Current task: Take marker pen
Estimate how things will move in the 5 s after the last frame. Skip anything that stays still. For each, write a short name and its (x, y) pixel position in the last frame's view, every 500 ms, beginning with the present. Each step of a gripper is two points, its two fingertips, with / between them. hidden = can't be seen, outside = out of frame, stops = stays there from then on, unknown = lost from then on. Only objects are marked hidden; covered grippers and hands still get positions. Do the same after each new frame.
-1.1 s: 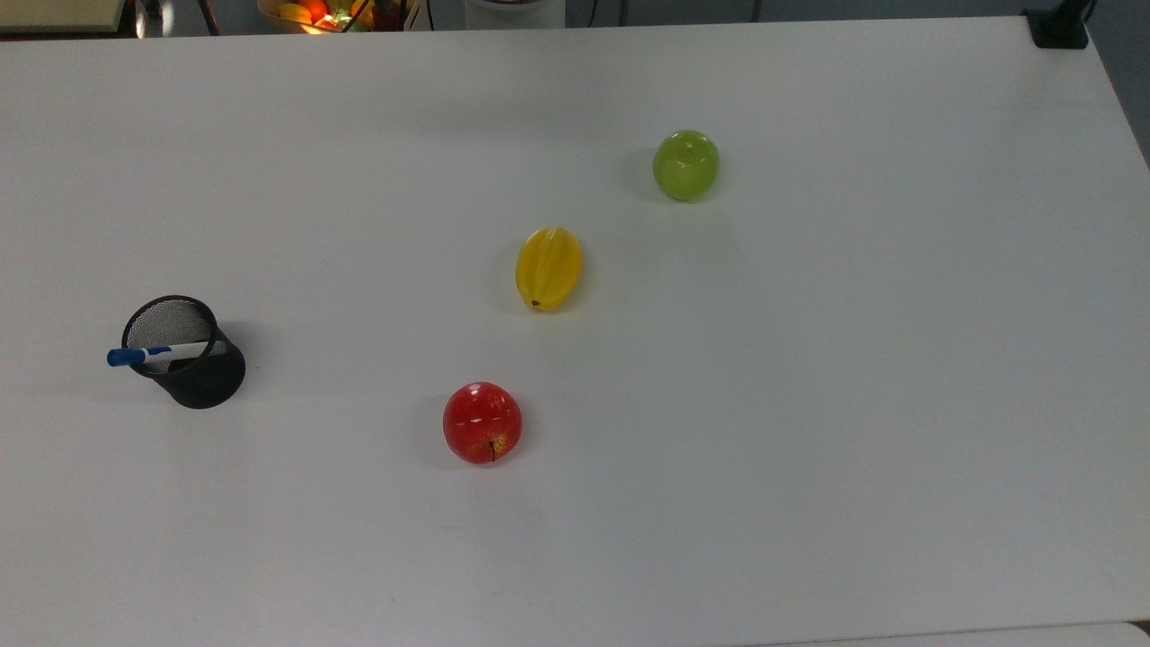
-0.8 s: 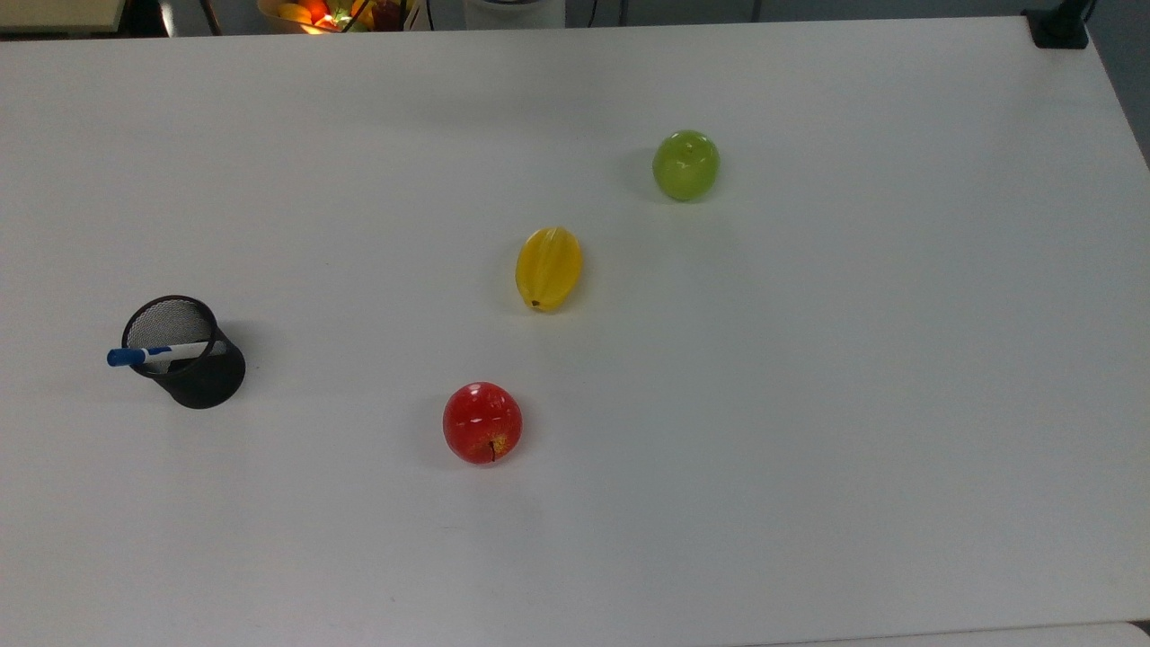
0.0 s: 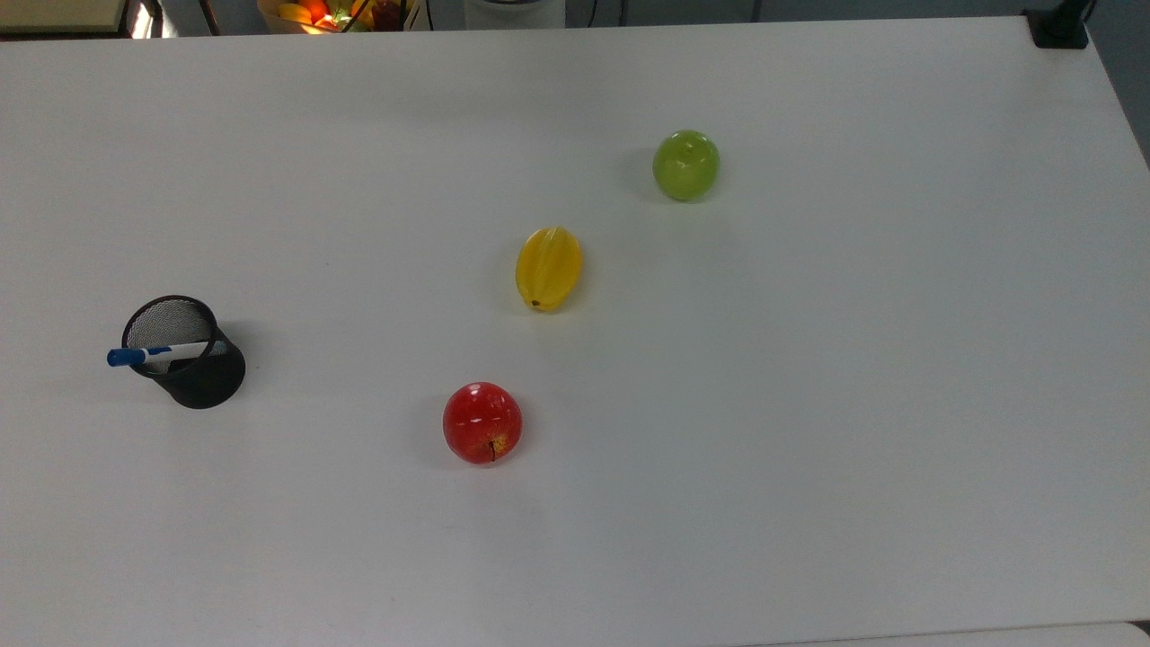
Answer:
blue and white marker pen: (165, 352) (165, 352) (165, 352) (165, 352) (165, 352) (164, 352) (160, 351) (135, 347) (74, 283) (242, 264) (415, 281)
gripper: outside (141, 18)/(221, 40) (122, 205)/(184, 242) (80, 285)/(129, 321) (90, 323)/(130, 350) (98, 344)/(128, 365) (112, 357)/(123, 364) (88, 354)/(99, 361) outside (176, 262)/(191, 268) (396, 307)/(410, 310)

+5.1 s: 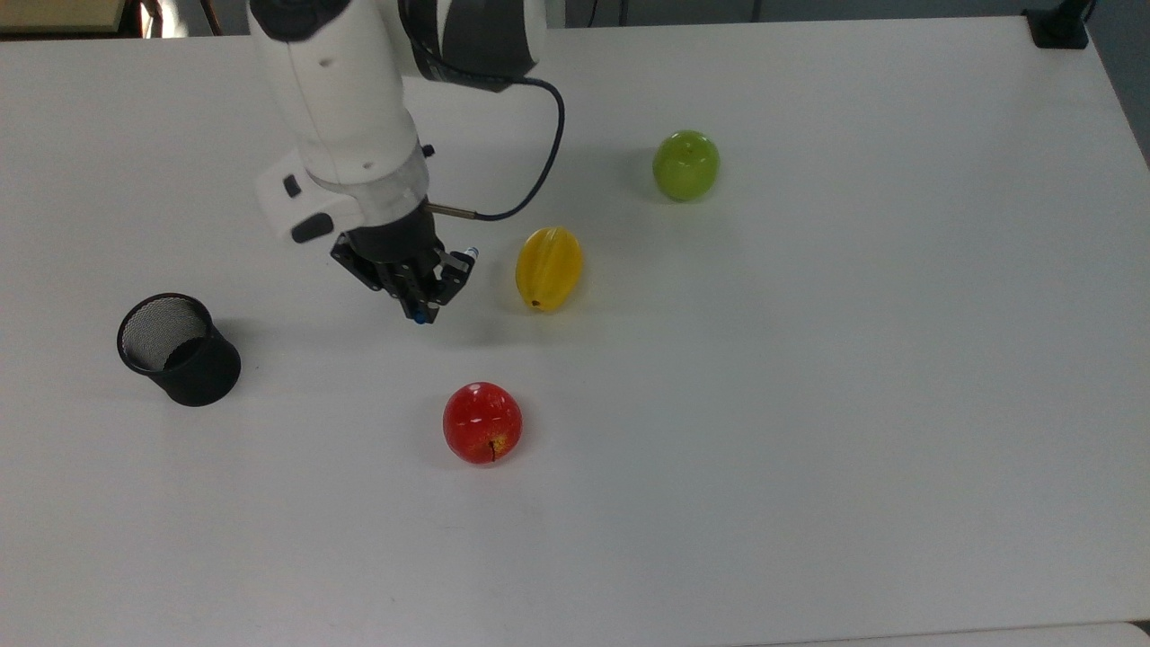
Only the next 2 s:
blue and white marker pen: (447, 286) (479, 284) (496, 288) stops
gripper: (416, 314)/(430, 317) (462, 325)/(476, 327) (468, 328)/(515, 331) (407, 286)/(496, 296) (356, 107)/(450, 118)

